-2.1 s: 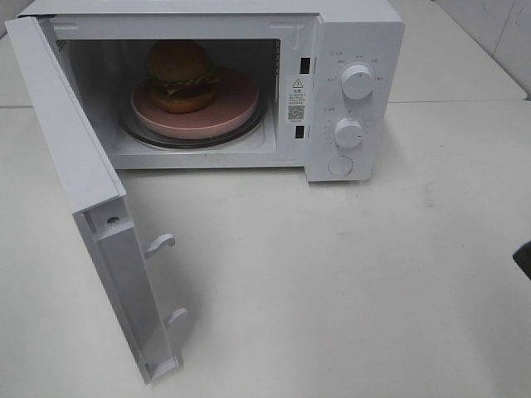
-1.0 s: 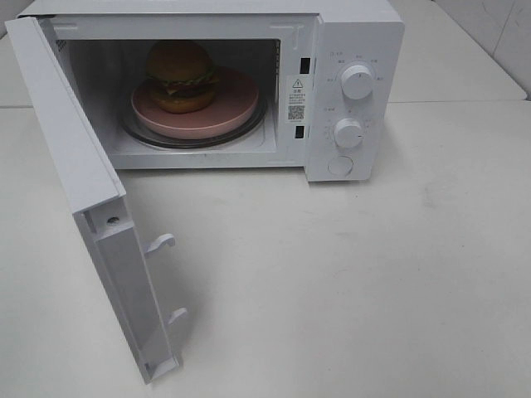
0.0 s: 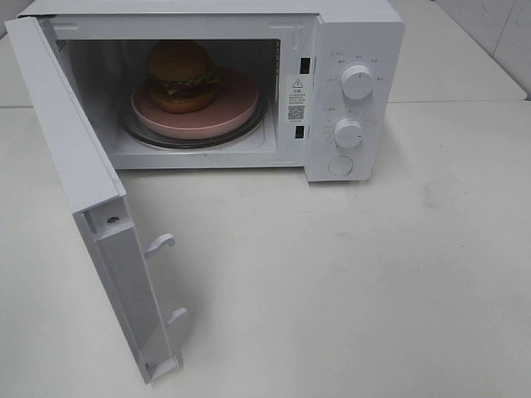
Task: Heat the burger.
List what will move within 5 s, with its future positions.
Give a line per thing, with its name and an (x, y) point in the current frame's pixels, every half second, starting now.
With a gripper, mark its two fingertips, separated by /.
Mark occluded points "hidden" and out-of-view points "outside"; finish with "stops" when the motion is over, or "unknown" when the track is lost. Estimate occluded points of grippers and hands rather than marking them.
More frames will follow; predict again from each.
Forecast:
white microwave door: (93, 191) (93, 191) (93, 191) (93, 191) (93, 191) (93, 191) (93, 191) (93, 191) (93, 191) (93, 191) (110, 181)
left gripper: outside outside outside outside outside outside outside outside outside (0, 123)/(2, 129) (51, 132)/(54, 139)

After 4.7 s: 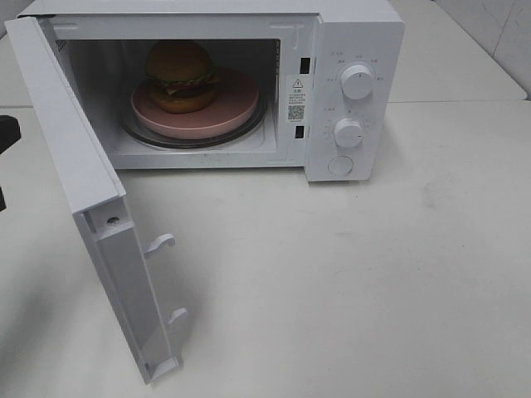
white microwave door: (93, 191) (121, 174) (154, 148) (160, 132) (166, 116) (168, 105) (168, 102) stops
left gripper: (16, 124)/(19, 131) (74, 138)/(77, 145) (112, 131)/(116, 138) (171, 111)/(177, 116) (223, 93)/(230, 96) (245, 81)/(252, 84) (261, 80)/(267, 83) (258, 81)/(264, 84) (276, 121)/(282, 121) (269, 206)/(275, 194) (94, 175)/(103, 162)

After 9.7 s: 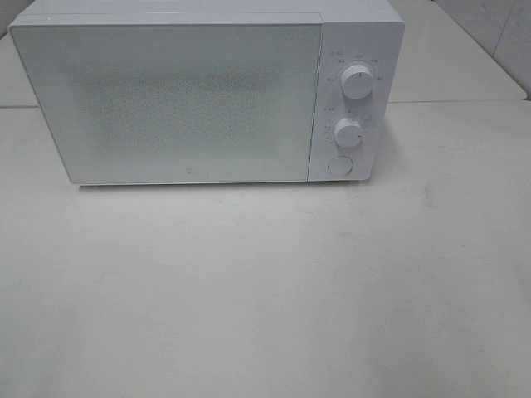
right gripper: outside outside outside (505, 82)/(529, 74) (496, 103)/(529, 103) (485, 125)/(529, 133) (441, 158)/(506, 166) (396, 162)/(464, 170) (365, 145)/(432, 151) (338, 138)/(405, 143) (320, 135)/(384, 138)

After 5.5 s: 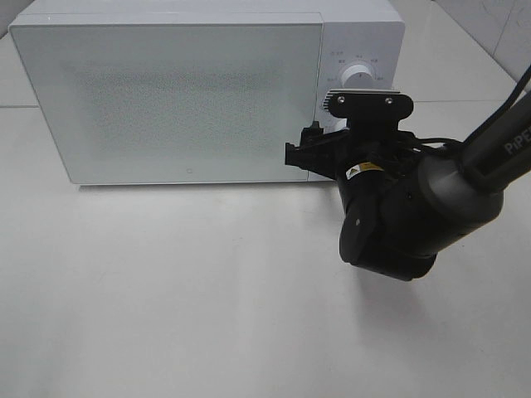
right gripper: (314, 128)/(376, 131) (319, 130)/(381, 133) (318, 130)/(379, 133) (330, 131)/(368, 133) (333, 131)/(364, 133) (333, 130)/(364, 134) (334, 127)/(364, 136) (337, 124)/(361, 140) (343, 120)/(357, 144) (348, 119)/(351, 146) (350, 118)/(346, 147)

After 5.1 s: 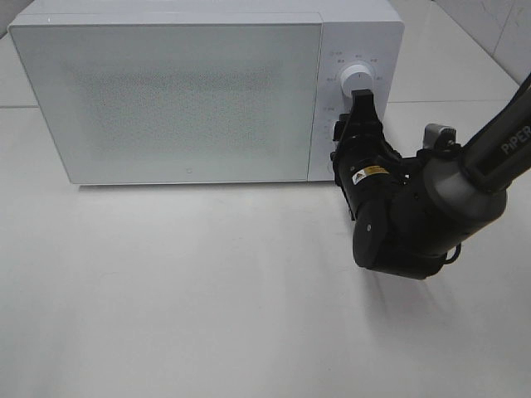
right gripper: (350, 118)/(345, 147) (353, 119)/(342, 146) (353, 119)/(340, 145) (355, 119)/(339, 144) (354, 119)/(340, 145) (349, 117)/(339, 151) (341, 114)/(337, 158) (334, 111)/(336, 166) (328, 150)/(355, 185) (332, 203)/(376, 211) (365, 263)/(393, 249)

